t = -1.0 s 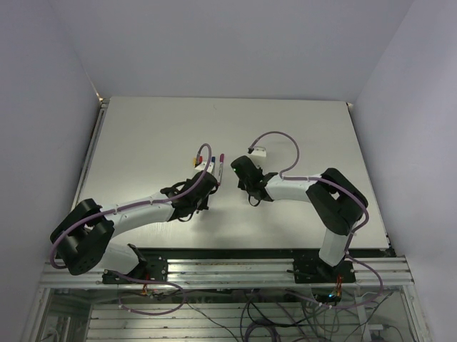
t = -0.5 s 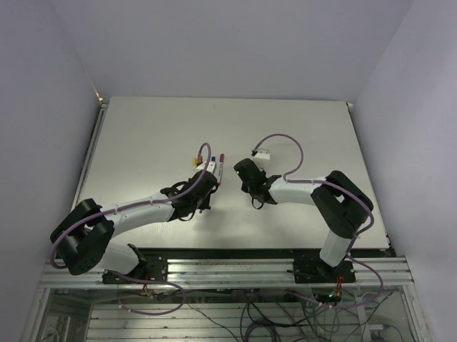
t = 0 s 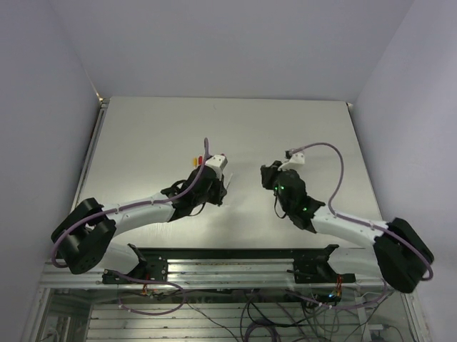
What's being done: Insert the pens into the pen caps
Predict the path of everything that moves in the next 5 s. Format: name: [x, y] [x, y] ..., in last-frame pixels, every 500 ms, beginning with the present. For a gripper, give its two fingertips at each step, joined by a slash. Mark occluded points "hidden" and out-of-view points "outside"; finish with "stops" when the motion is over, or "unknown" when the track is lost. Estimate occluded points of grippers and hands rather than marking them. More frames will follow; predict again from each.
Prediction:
white pen: [226, 187] [254, 188] [268, 186] [271, 187] [270, 187] [270, 187] [268, 186] [264, 184] [254, 179] [242, 174] [239, 157]
green pen cap: hidden [279, 162] [282, 162] [283, 162] [282, 162] [281, 162] [278, 163] [269, 162] [256, 158] [245, 155] [240, 139]
robot's left gripper: [225, 192]/[225, 192] [256, 195]/[256, 195] [269, 190]/[269, 190] [271, 193]/[271, 193] [270, 193]/[270, 193] [270, 192]/[270, 192] [269, 190]/[269, 190] [264, 185]/[264, 185] [255, 178]/[255, 178] [242, 174]/[242, 174] [242, 152]/[242, 152]
robot's right gripper: [263, 167]/[265, 168] [280, 160]/[282, 160] [283, 160]/[285, 159] [283, 159]/[285, 159] [283, 159]/[285, 159] [283, 160]/[285, 159] [280, 161]/[282, 160] [268, 161]/[270, 160] [255, 156]/[256, 156] [245, 158]/[247, 157] [240, 172]/[240, 172]

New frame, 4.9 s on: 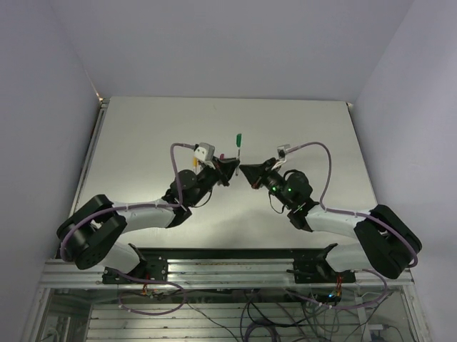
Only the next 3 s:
white pen: [238, 157] [243, 155] [240, 164] hidden hidden [231, 170] [231, 170]
green pen cap: [239, 140] [244, 136] [244, 149] hidden hidden hidden [234, 156]
robot's left gripper: [240, 161]/[240, 161] [243, 157]/[243, 157] [241, 168]/[241, 168] [233, 167]/[233, 167] [231, 168]/[233, 168] [228, 169]/[234, 169] [228, 153]/[234, 153]
robot's right gripper: [240, 166]/[240, 165] [260, 160]/[261, 160] [289, 167]/[291, 167] [291, 171]/[296, 173] [290, 171]/[297, 174] [287, 171]/[301, 176] [284, 163]/[308, 170]

